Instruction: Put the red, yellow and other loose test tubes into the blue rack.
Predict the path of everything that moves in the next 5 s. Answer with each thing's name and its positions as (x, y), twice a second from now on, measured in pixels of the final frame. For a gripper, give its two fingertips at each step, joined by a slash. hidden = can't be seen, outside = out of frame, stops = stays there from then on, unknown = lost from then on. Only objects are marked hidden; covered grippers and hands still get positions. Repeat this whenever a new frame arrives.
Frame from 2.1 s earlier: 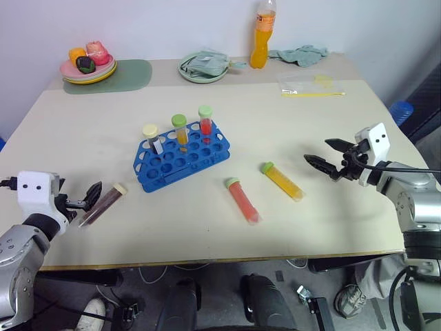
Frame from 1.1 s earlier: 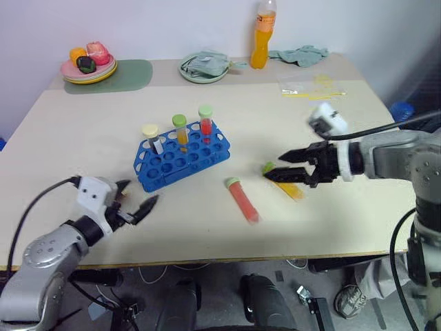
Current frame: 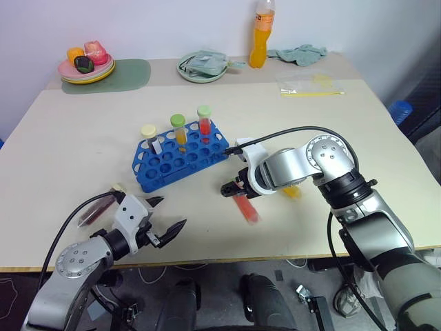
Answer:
red test tube with pale green cap: (243, 201) (238, 204) (237, 204) (224, 182) (210, 112) (216, 120) (213, 127) (212, 130) (213, 137) stops
left gripper: (165, 197)/(187, 219) (161, 195)/(184, 217) (158, 197)/(182, 218) (154, 193)/(178, 212) (146, 176)/(174, 192) (152, 175)/(179, 191) (153, 175)/(180, 191) (153, 176)/(181, 192) (155, 177)/(182, 193) (165, 181)/(191, 198) (181, 185)/(204, 205)
right gripper: (222, 192)/(240, 183) (225, 192)/(236, 185) (224, 192)/(234, 185) (212, 169)/(223, 163) (204, 96)/(216, 93) (210, 109)/(223, 105) (207, 116)/(220, 113) (206, 120)/(218, 117) (209, 119)/(230, 107) (231, 141)/(255, 125) (263, 183)/(280, 168)

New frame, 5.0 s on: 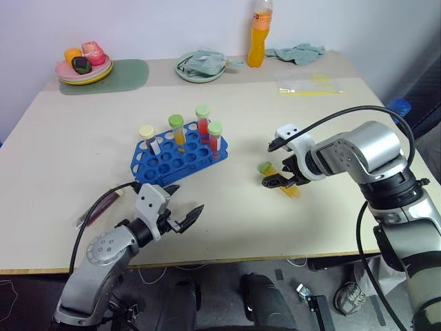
yellow test tube with green cap: (280, 180) (280, 180) (246, 172) (182, 136) (180, 139) (183, 142) (187, 151) (186, 151) (183, 151) (184, 151) (189, 150)
dark brown test tube with cream cap: (99, 208) (99, 208) (98, 208) (98, 208) (98, 208) (98, 208) (98, 208) (97, 209) (94, 211) (92, 199) (99, 154)
left gripper: (181, 185)/(204, 205) (182, 189)/(206, 208) (172, 190)/(197, 207) (138, 184)/(167, 197) (137, 185)/(166, 198) (137, 183)/(167, 197) (127, 181)/(158, 194) (88, 174)/(120, 187) (97, 194)/(115, 207) (91, 193)/(103, 199) (98, 147)/(110, 150)
right gripper: (263, 183)/(280, 168) (270, 181)/(282, 173) (238, 176)/(249, 164) (173, 136)/(188, 129) (172, 138)/(186, 132) (173, 139)/(188, 130) (167, 144)/(188, 125) (172, 154)/(189, 121) (194, 192)/(202, 156) (195, 192)/(205, 158) (201, 187)/(214, 158)

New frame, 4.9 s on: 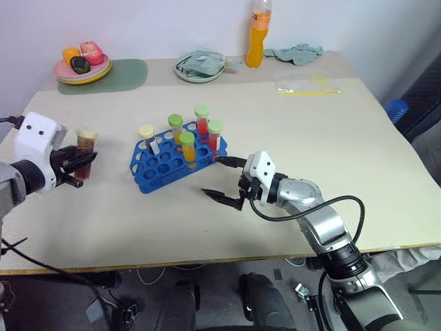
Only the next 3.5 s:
dark brown test tube with cream cap: (85, 156) (154, 148) (157, 148) (160, 149) (163, 150) (163, 154) (163, 159) (163, 161)
left gripper: (86, 149)/(97, 153) (144, 140)/(161, 140) (147, 140)/(164, 141) (150, 141)/(167, 141) (153, 141)/(170, 142) (131, 149)/(157, 152) (109, 157)/(144, 161) (82, 184)/(118, 188)
right gripper: (201, 189)/(213, 159) (203, 180)/(219, 157) (203, 180)/(220, 157) (203, 179)/(221, 157) (203, 179)/(221, 157) (219, 177)/(236, 153) (235, 174)/(250, 149) (263, 168)/(279, 146)

